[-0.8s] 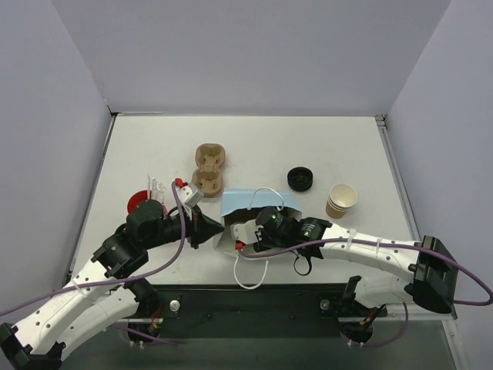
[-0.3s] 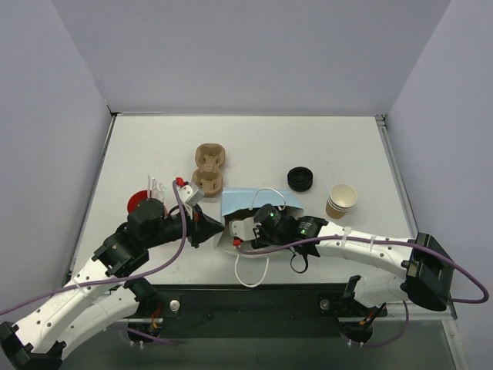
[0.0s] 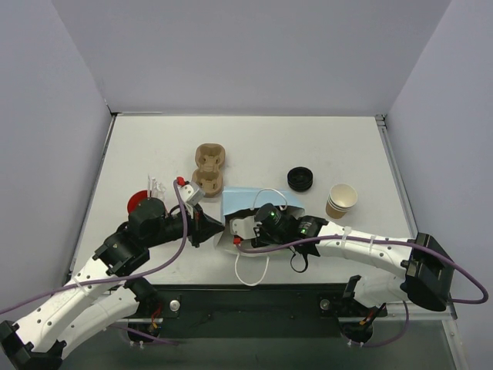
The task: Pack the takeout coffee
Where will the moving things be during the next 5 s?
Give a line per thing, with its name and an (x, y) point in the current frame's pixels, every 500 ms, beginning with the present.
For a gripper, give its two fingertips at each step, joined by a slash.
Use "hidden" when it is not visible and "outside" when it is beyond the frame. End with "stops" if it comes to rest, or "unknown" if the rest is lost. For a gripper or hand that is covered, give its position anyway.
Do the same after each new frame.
light blue paper bag: (258, 220) (258, 221) (258, 221) (259, 221) (262, 219) (263, 214) (264, 199) (264, 193) stops
robot's left gripper: (224, 226)/(224, 226) (225, 224)/(225, 224) (225, 224)/(225, 224) (226, 222)/(226, 222) (228, 217)/(228, 217) (231, 215)/(231, 215) (217, 193)/(232, 198) (196, 172)/(215, 175) (152, 180)/(173, 178) (144, 206)/(163, 199) (128, 212)/(145, 202)
robot's right gripper: (269, 223)/(268, 204) (270, 225)/(269, 202) (270, 228)/(269, 202) (270, 230)/(271, 203) (270, 229)/(271, 203) (268, 226)/(272, 203) (261, 207)/(270, 186) (267, 201)/(280, 181) (295, 194)/(315, 176) (297, 201)/(316, 185) (296, 203)/(315, 187)

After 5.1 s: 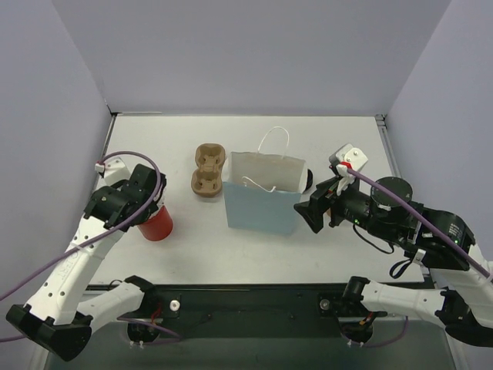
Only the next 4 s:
white wrapped straw: hidden hidden (123, 181) (158, 144) (224, 151) (230, 167) hidden hidden hidden
robot's left gripper: (127, 217)/(143, 207) (135, 215)/(135, 215) (117, 184)/(117, 184) (135, 155)/(135, 155) (192, 152)/(192, 152) (204, 167)/(204, 167) (204, 160)/(228, 164) (193, 163)/(216, 171) (188, 162)/(211, 172)
robot's right gripper: (294, 204)/(312, 187) (288, 205)/(306, 187) (286, 195)/(305, 177) (291, 182)/(312, 166) (295, 186)/(317, 170) (295, 186)/(317, 171) (288, 192)/(314, 183) (288, 186)/(321, 180) (302, 180)/(334, 176)

